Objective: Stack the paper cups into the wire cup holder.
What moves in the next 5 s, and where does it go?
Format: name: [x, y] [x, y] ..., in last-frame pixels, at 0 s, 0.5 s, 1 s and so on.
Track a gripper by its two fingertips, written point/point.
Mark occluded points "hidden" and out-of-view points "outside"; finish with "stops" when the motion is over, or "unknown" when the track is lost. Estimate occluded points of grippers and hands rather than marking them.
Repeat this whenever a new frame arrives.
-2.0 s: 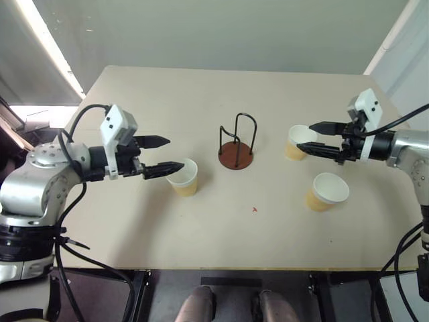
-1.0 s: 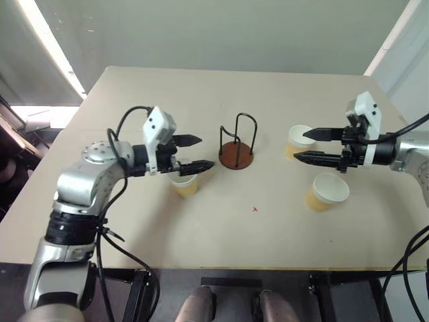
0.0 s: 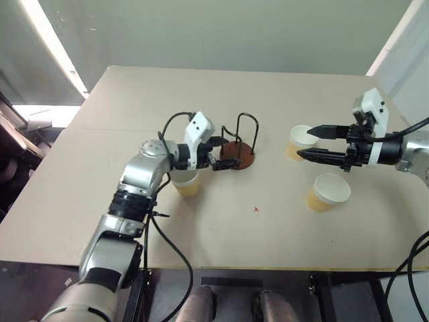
wire cup holder with wooden base: [239, 144] [239, 144] [239, 144] [244, 159] [253, 189] [262, 190] stops
yellow and white paper cup: [302, 142] [302, 142] [302, 142] [303, 142] [304, 142] [304, 142] [303, 142] [302, 142] [302, 142] [301, 142] [296, 149]
left gripper: [229, 141]/[241, 162] [237, 139]/[247, 158] [239, 144]/[239, 148] [244, 159]/[244, 163] [251, 186]/[250, 191] [257, 192]/[254, 203] [246, 182]/[243, 205] [233, 151]/[234, 182] [199, 133]/[206, 164] [200, 132]/[206, 163] [195, 132]/[202, 162]
right gripper: [306, 131]/[296, 152] [306, 131]/[296, 152] [306, 131]/[296, 152] [313, 139]/[304, 161] [327, 158]/[324, 186] [324, 158]/[321, 185] [315, 149]/[311, 177] [304, 127]/[298, 155] [294, 129]/[291, 156] [296, 139]/[295, 158] [293, 131]/[292, 135]

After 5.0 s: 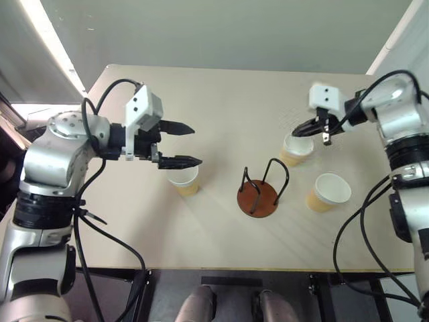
yellow and white paper cup: [296, 149] [296, 148] [296, 148] [299, 146] [299, 104] [276, 149] [259, 186] [263, 184] stops
left gripper: [195, 132]/[202, 162] [196, 135]/[203, 164] [197, 136]/[202, 166] [197, 136]/[202, 166] [196, 139]/[200, 170] [201, 140]/[204, 170] [202, 140]/[204, 171] [193, 147]/[194, 180] [186, 165]/[183, 197] [185, 174]/[182, 202] [186, 184]/[189, 191]
right gripper: [293, 131]/[292, 135] [298, 127]/[297, 136] [299, 144]/[300, 160] [300, 145]/[297, 154] [310, 105]/[300, 119] [284, 152]/[280, 164] [265, 167]/[272, 182] [266, 133]/[273, 164] [278, 141]/[286, 172] [279, 141]/[286, 172] [279, 136]/[284, 168]

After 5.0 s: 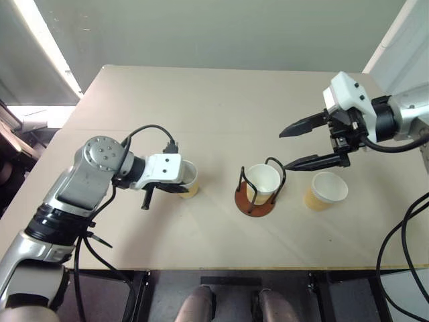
yellow and white paper cup: [184, 179] [202, 153] [234, 145] [263, 148] [267, 160] [269, 170] [266, 180] [266, 180] [264, 180] stops
yellow and white paper cup: [326, 191] [326, 191] [329, 191] [331, 192] [331, 192] [331, 192] [331, 192] [331, 192] [326, 167] [321, 142] [300, 127]
left gripper: [186, 184]/[189, 191] [200, 156]/[207, 167] [230, 145]/[237, 159] [259, 146]/[264, 162] [263, 159]/[266, 173] [272, 169]/[266, 182] [271, 123]/[260, 158] [227, 105]/[219, 143] [209, 108]/[204, 145] [190, 111]/[188, 147] [178, 114]/[178, 150]
right gripper: [279, 136]/[284, 168] [310, 127]/[310, 158] [322, 134]/[320, 163] [334, 139]/[328, 168] [336, 138]/[329, 167] [337, 136]/[329, 166] [335, 162]/[330, 193] [329, 184]/[328, 213] [330, 163]/[322, 188] [331, 141]/[316, 164] [315, 130]/[298, 152]

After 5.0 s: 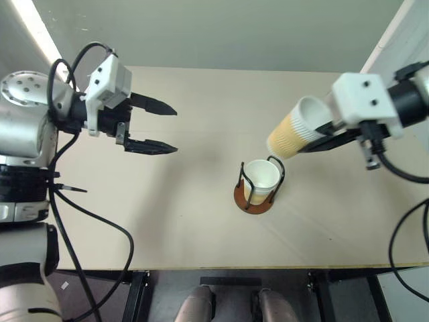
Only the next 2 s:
yellow and white paper cup: [300, 127] [280, 145] [269, 154] [267, 163] [262, 175]
left gripper: [178, 114]/[178, 150] [182, 116]/[182, 151] [185, 117]/[184, 152] [186, 112]/[185, 149] [186, 110]/[186, 148]
right gripper: [315, 130]/[298, 152] [292, 150]/[282, 167] [279, 159]/[273, 175] [275, 166]/[276, 181] [264, 170]/[276, 189]

